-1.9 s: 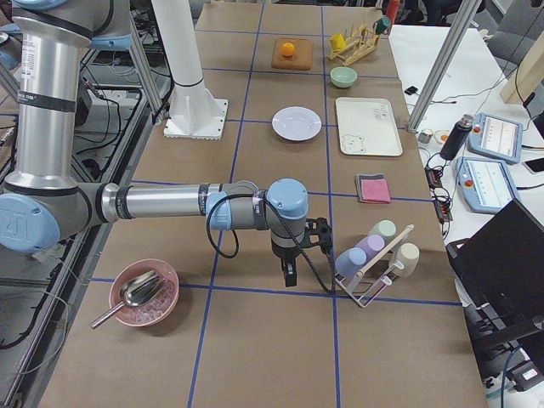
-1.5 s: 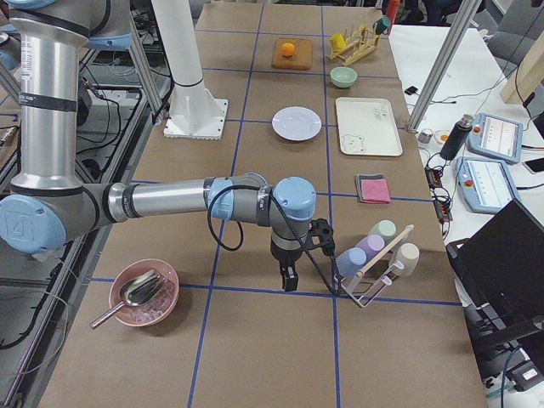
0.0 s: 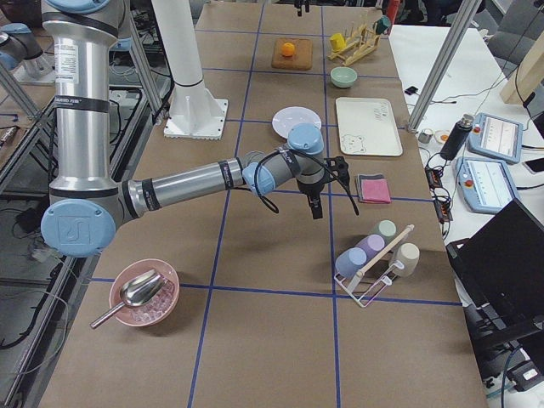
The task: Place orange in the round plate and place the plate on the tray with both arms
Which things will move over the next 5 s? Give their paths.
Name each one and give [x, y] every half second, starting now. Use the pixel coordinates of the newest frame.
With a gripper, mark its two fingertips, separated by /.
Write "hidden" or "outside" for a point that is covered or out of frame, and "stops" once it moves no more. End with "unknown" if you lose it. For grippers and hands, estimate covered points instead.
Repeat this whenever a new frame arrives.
orange: [288, 49] [288, 49] [288, 49] [289, 49] [290, 50] [295, 60] [295, 85] [296, 102] hidden hidden hidden
robot's left gripper: [308, 15]/[301, 19] [303, 36]/[297, 43] [297, 40]/[290, 48] [294, 45]/[287, 52] [294, 48]/[287, 53] [305, 57]/[300, 62] [301, 82]/[298, 89] [300, 109]/[298, 118] [298, 118]/[296, 128] [307, 105]/[303, 116] [322, 56]/[316, 65]
robot's right gripper: [311, 192]/[316, 215] [310, 188]/[314, 211] [309, 188]/[313, 212] [309, 189]/[313, 212] [309, 189]/[313, 212] [311, 186]/[313, 209] [317, 174]/[315, 197] [318, 161]/[314, 184] [316, 156]/[311, 178] [316, 144]/[309, 166] [308, 130]/[297, 150]

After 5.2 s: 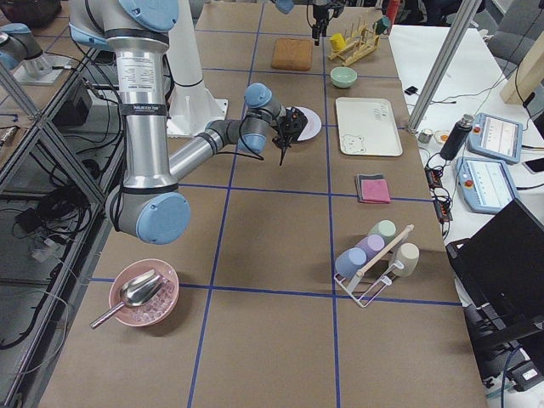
orange: hidden hidden [294, 123] [295, 122] [297, 122] [305, 117] [314, 111] [323, 106] [352, 113] [381, 119] [380, 122]
white round plate: [297, 123] [297, 123] [297, 123] [298, 122] [299, 122] [305, 117] [311, 112] [318, 107] [346, 112] [374, 116] [373, 120]
robot's left gripper: [325, 34]/[318, 42] outside/[316, 6] outside outside outside stops
robot's right gripper: [301, 127]/[290, 146] [292, 120]/[280, 137] [289, 123]/[277, 139] [290, 126]/[278, 140] [289, 129]/[283, 136] [291, 126]/[290, 128] [300, 116]/[299, 117] [306, 110]/[306, 111] [334, 113]/[334, 113] [359, 117]/[358, 118] [356, 112]/[347, 123]

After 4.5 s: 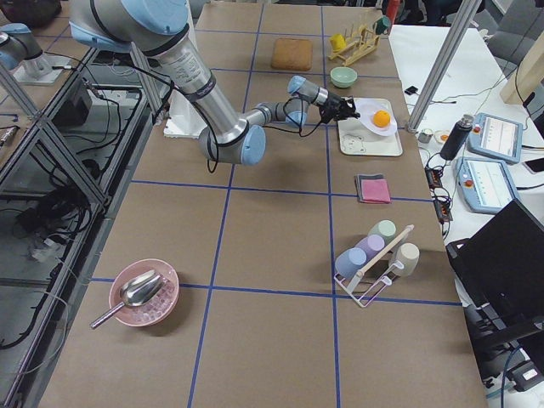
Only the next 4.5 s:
robot's right gripper: [359, 117]/[358, 118] [355, 112]/[347, 123] [348, 114]/[336, 131] [353, 150]/[348, 169] [340, 213]/[344, 238] [305, 258]/[311, 287] [289, 262]/[294, 292] [286, 263]/[288, 294] stops

